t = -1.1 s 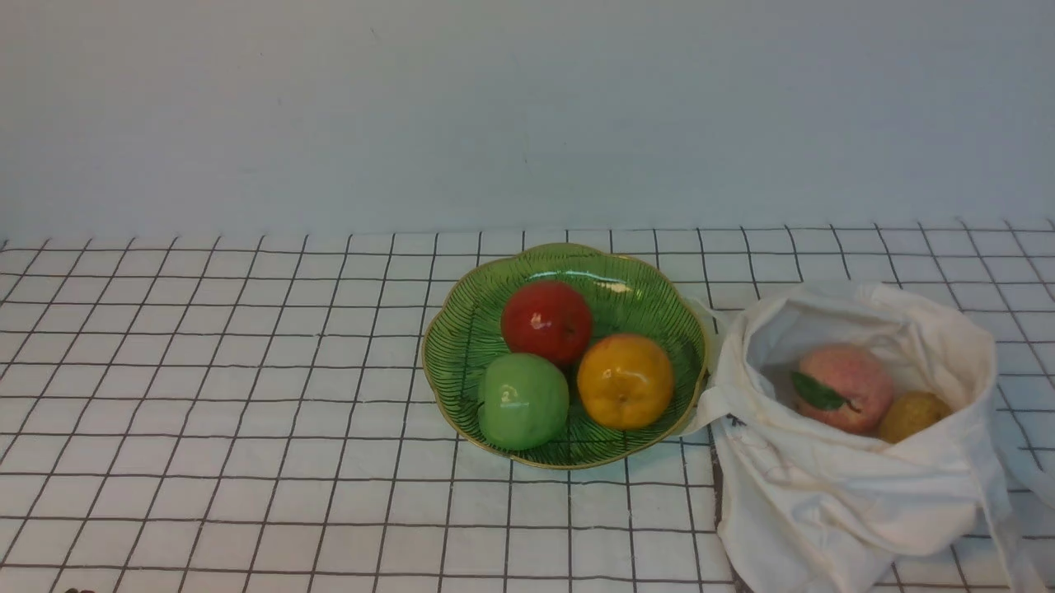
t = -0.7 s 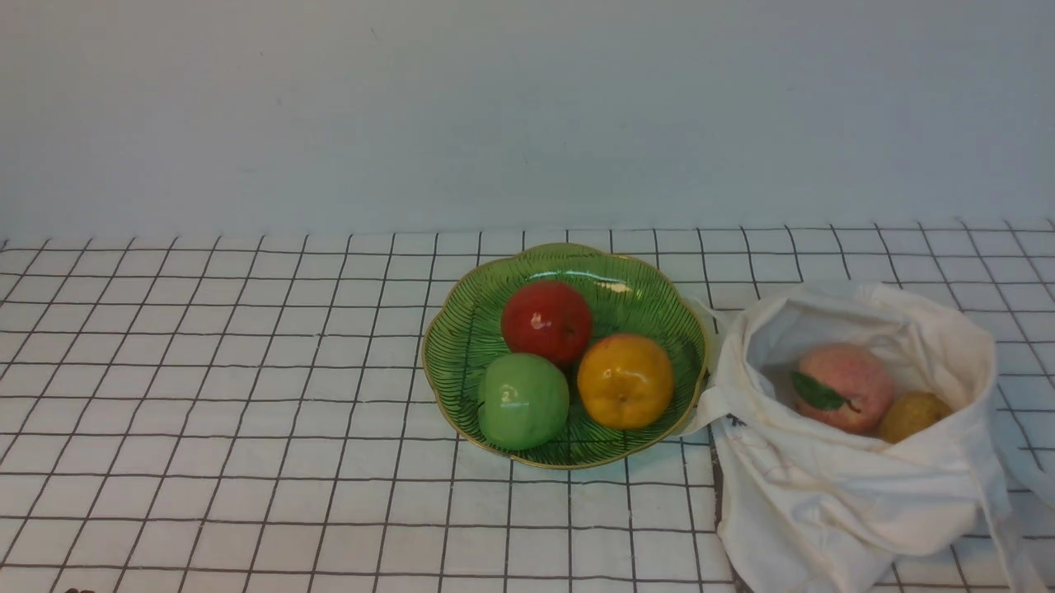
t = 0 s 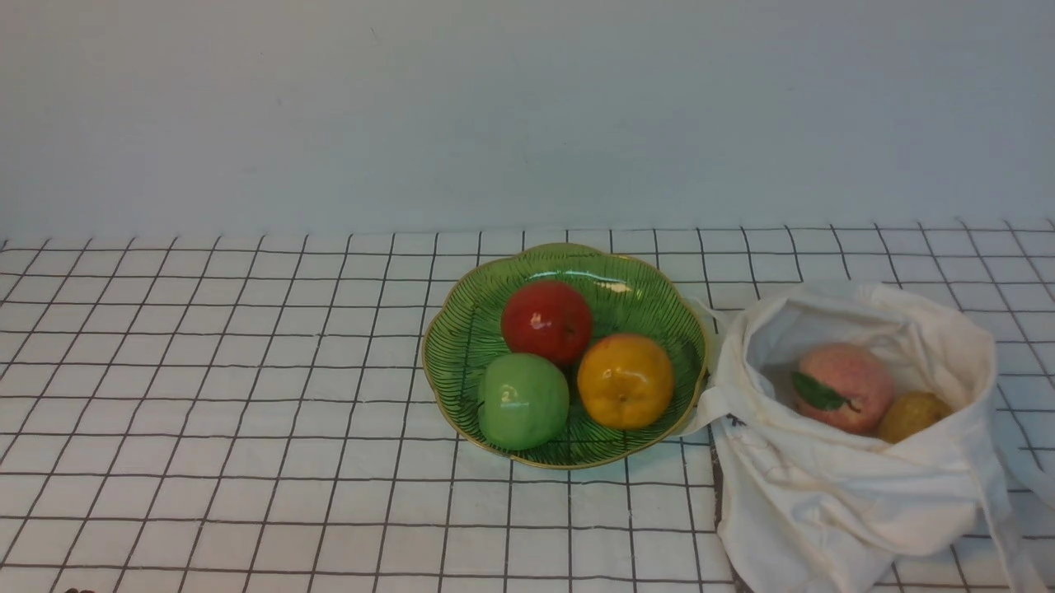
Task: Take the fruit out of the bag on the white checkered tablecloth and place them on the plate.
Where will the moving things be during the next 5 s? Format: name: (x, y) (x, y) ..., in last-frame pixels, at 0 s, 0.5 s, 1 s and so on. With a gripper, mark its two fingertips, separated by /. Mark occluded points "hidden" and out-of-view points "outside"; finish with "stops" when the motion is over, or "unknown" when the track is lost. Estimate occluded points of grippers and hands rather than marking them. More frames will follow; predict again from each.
pink peach with green leaf: (842, 390) (842, 390) (842, 390) (842, 390) (841, 390) (837, 390) (862, 363) (752, 305) (648, 286) (627, 298) (625, 304)
brownish yellow pear: (915, 423) (915, 423) (915, 423) (915, 423) (916, 424) (918, 426) (915, 425) (856, 407) (828, 400) stops
robot's right gripper: outside outside outside outside (874, 327)/(946, 327) (811, 378)/(887, 381) (827, 370)/(896, 370) (785, 241)/(856, 244) (598, 265)/(662, 255) (577, 259)/(646, 242) (749, 12)/(757, 9)

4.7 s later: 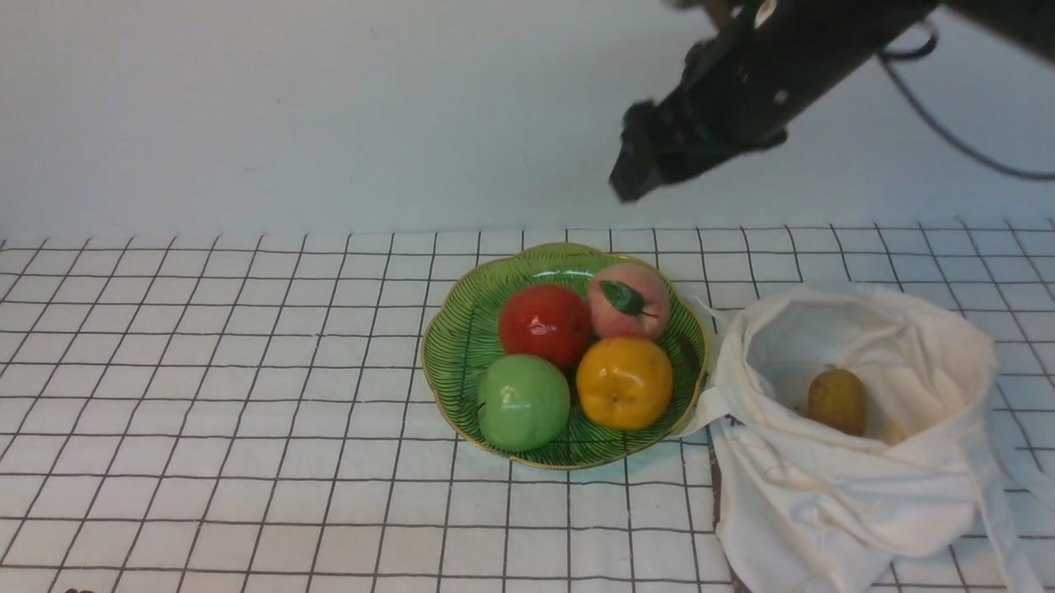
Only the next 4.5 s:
robot's right gripper: (618, 193)/(674, 170) (881, 44)/(881, 44) outside outside (1047, 421)/(1047, 421) outside outside stops

